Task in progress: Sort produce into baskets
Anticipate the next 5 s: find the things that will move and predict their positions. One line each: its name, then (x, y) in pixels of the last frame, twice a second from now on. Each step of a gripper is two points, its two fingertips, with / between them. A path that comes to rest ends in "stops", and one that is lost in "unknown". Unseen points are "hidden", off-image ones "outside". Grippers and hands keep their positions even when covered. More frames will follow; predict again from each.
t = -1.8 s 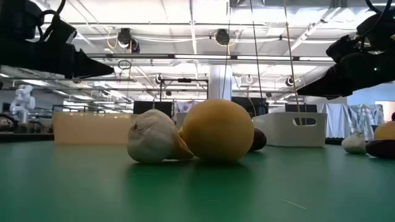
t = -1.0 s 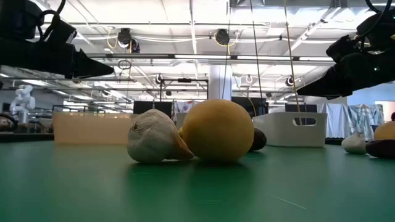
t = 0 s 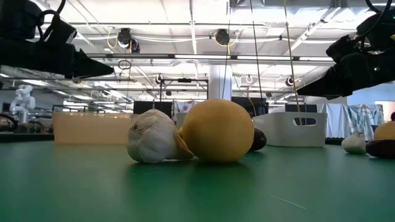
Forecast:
small yellow lemon: (195, 136) (195, 136) (195, 136) (195, 136) (195, 136) (195, 136) (195, 136) (195, 136) (195, 136) (193, 136) (184, 107)
dark purple eggplant: (233, 139) (233, 139) (233, 139) (233, 139) (233, 139) (233, 139) (233, 139) (233, 139) (233, 139) (241, 139) (241, 139)
robot's left gripper: (111, 73)/(113, 71) (111, 73)/(113, 71) (112, 74)/(113, 68) (110, 82)/(113, 69) (119, 59)/(115, 42) (165, 60)/(164, 51) (196, 79)/(197, 75) (202, 101)/(206, 98) (199, 124)/(204, 125) (199, 140)/(203, 145) (200, 134)/(203, 136)
robot's right gripper: (296, 94)/(296, 94) (296, 94)/(296, 94) (296, 93)/(296, 93) (292, 66)/(292, 66) (294, 45)/(294, 45) (288, 48)/(288, 48) (283, 29)/(283, 30) (261, 22)/(256, 31) (248, 26)/(244, 38) stops

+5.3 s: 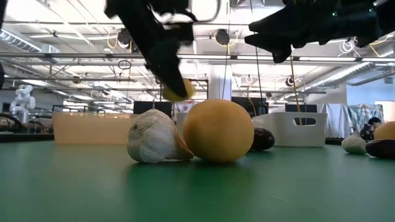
small yellow lemon: (178, 90) (126, 91) (110, 105) hidden hidden hidden hidden hidden hidden hidden hidden
robot's left gripper: (182, 95)/(185, 96) (126, 95)/(131, 98) (110, 107)/(117, 112) (101, 115)/(109, 121) (102, 115)/(110, 121) (123, 91)/(132, 88) (155, 49)/(157, 29) outside (193, 35)/outside (227, 46)/outside (200, 104)/(232, 77)
robot's right gripper: (249, 28)/(244, 39) (250, 33)/(245, 45) (249, 29)/(245, 42) (249, 29)/(245, 43) (249, 29)/(245, 43) (249, 29)/(245, 43) (249, 27)/(245, 41) (249, 27)/(245, 41) (248, 24)/(244, 39) (249, 19)/(245, 35) (250, 18)/(245, 34)

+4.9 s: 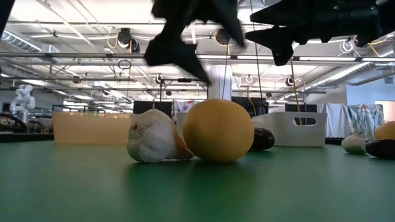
yellow lemon: (218, 131) (218, 131) (223, 131) (228, 131) (217, 117) (194, 89) (169, 68) (135, 91) (104, 110) hidden hidden
robot's left gripper: (210, 89)/(242, 54) (200, 104)/(233, 79) (206, 127)/(244, 102) (202, 147)/(235, 133) (210, 144)/(240, 132) (214, 142)/(237, 132) (151, 63)/(160, 64) (96, 95)/(104, 100) (94, 110)/(105, 114) (87, 104)/(97, 107) (78, 74)/(85, 61)
robot's right gripper: (250, 19)/(245, 35) (250, 18)/(245, 34) (250, 18)/(245, 34) (250, 18)/(245, 34) (250, 18)/(245, 34) (251, 20)/(245, 36) (251, 26)/(246, 41) (252, 32)/(247, 45) stops

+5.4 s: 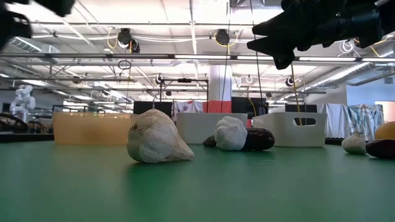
yellow lemon: hidden hidden hidden hidden hidden (125, 81) (128, 97) hidden hidden hidden hidden
robot's left gripper: outside outside outside outside outside (117, 76)/(115, 73) (126, 100)/(131, 99) (122, 111)/(128, 111) (120, 106)/(126, 107) (189, 56)/(191, 41) (265, 53)/(272, 33)
robot's right gripper: (252, 31)/(247, 44) (250, 23)/(245, 37) (250, 23)/(245, 37) (250, 23)/(245, 37) (250, 23)/(245, 37) (250, 23)/(245, 37) (252, 34)/(247, 48) (263, 55)/(259, 70) (267, 54)/(263, 70) (277, 63)/(272, 80) (339, 89)/(326, 101)

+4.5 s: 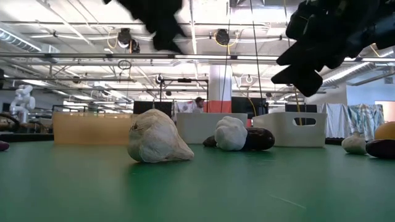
yellow lemon: (391, 136) (391, 136) (391, 136) (391, 136) (391, 136) (387, 124) (315, 93) (201, 65) (136, 75) (122, 88) hidden
robot's left gripper: (189, 56)/(191, 41) (265, 53)/(272, 33) (262, 72)/(268, 60) (254, 85)/(258, 76) (250, 90)/(253, 83) (230, 106)/(228, 104) (185, 91)/(184, 91) (138, 59)/(148, 59) (121, 43)/(133, 40) (119, 47)/(131, 44) (116, 52)/(127, 50)
robot's right gripper: (277, 63)/(272, 80) (339, 89)/(326, 101) (394, 94)/(364, 99) outside/(373, 128) outside/(380, 138) outside/(386, 141) (341, 98)/(318, 95) (171, 59)/(174, 59) (124, 77)/(134, 79) (112, 86)/(127, 89) (148, 66)/(159, 72)

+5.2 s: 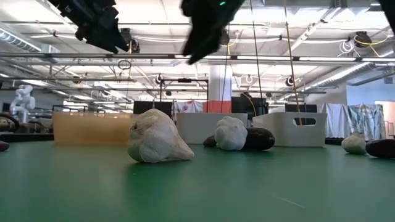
robot's left gripper: (118, 52)/(129, 50) (160, 64)/(162, 50) (256, 29)/outside outside outside outside outside outside outside (356, 7)/outside (209, 53)/(206, 43)
robot's right gripper: (183, 56)/(189, 65) (295, 64)/(284, 74) outside/(394, 69) outside outside outside outside outside outside outside outside/(377, 40)

